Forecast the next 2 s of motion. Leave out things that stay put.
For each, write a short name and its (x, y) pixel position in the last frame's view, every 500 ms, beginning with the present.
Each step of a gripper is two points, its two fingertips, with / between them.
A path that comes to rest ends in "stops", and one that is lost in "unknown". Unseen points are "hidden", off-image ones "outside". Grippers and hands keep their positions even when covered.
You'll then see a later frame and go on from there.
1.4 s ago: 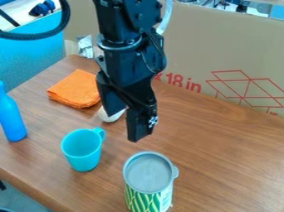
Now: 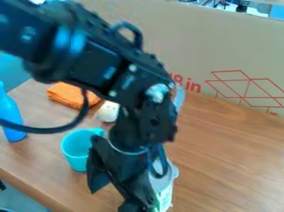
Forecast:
green patterned can with gray lid: (149, 186) (161, 175) (174, 163) (184, 146) (192, 124)
black robot gripper: (94, 192)/(118, 210) (113, 178)/(138, 201) (133, 164)/(157, 190) (147, 141)/(171, 164) (159, 112)/(183, 129)

